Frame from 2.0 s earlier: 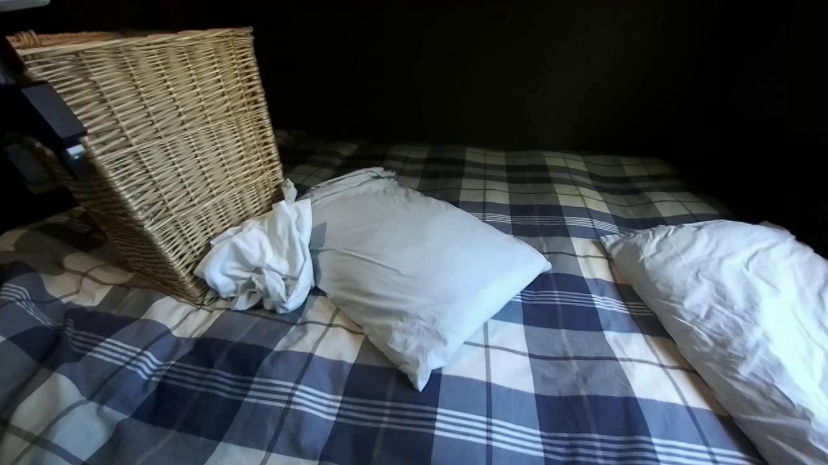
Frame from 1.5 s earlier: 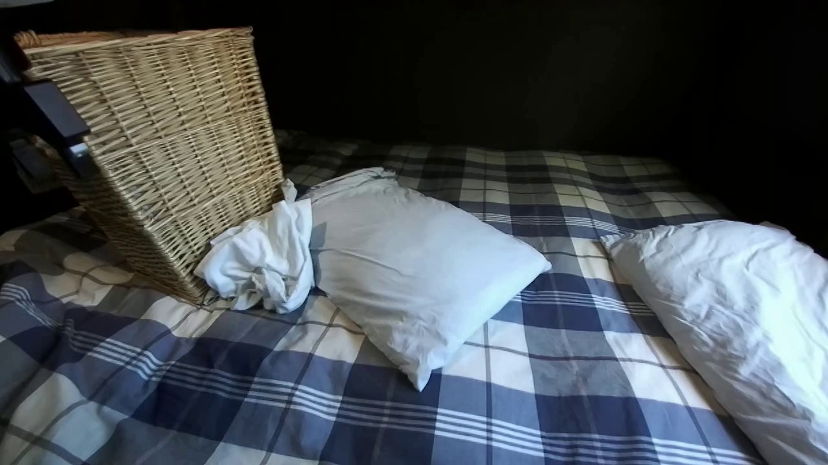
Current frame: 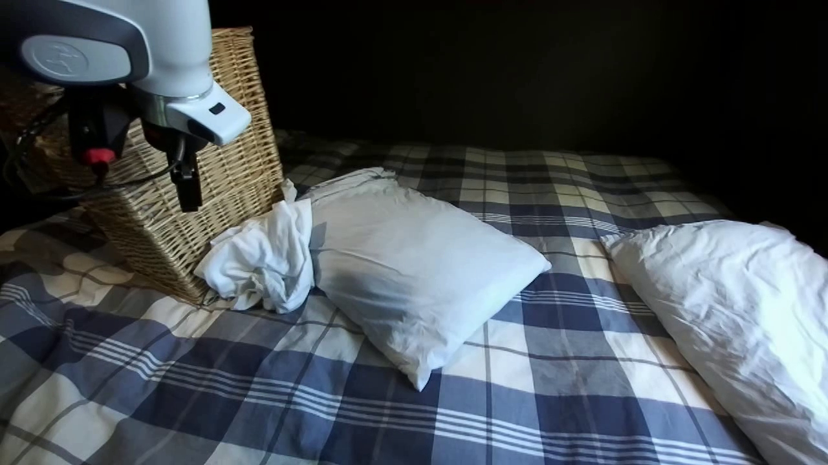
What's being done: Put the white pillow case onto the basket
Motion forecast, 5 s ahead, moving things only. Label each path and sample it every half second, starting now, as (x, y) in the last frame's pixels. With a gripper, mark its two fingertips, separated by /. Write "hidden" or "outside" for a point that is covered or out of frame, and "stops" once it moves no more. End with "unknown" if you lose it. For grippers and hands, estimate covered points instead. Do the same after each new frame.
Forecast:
white pillow case: (263, 257) (263, 257) (263, 257) (263, 257) (263, 257) (263, 258) (263, 260) (270, 239) (282, 190) (261, 137) (263, 135)
gripper: (191, 210)/(180, 170) (193, 210)/(183, 170) (235, 211)/(227, 174) (276, 218)/(272, 184) (288, 224)/(291, 192) (284, 227)/(288, 210) (288, 218)/(288, 217) (286, 170)/(286, 169) (270, 91)/(270, 91) (236, 14)/(236, 12) (237, 16)/(237, 15)

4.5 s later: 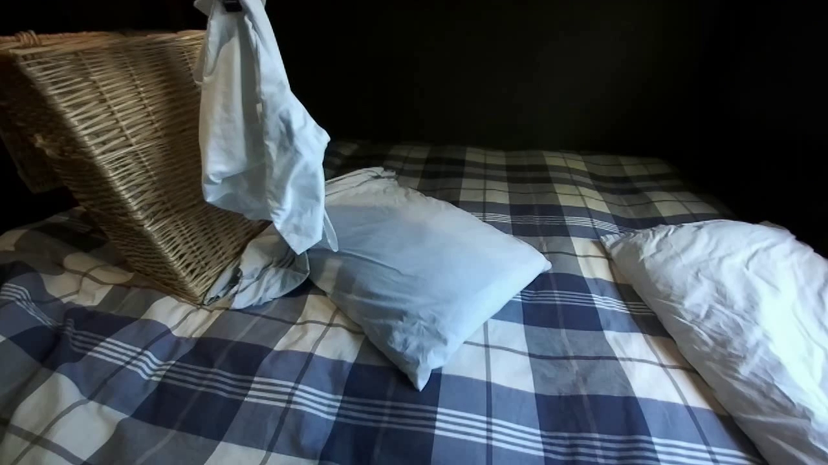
white pillow case: (260, 133) (264, 135) (232, 89) (168, 61) (123, 68) (128, 81) stops
gripper: (235, 11)/(235, 9) (237, 16)/(237, 15) outside outside outside outside outside outside outside outside outside

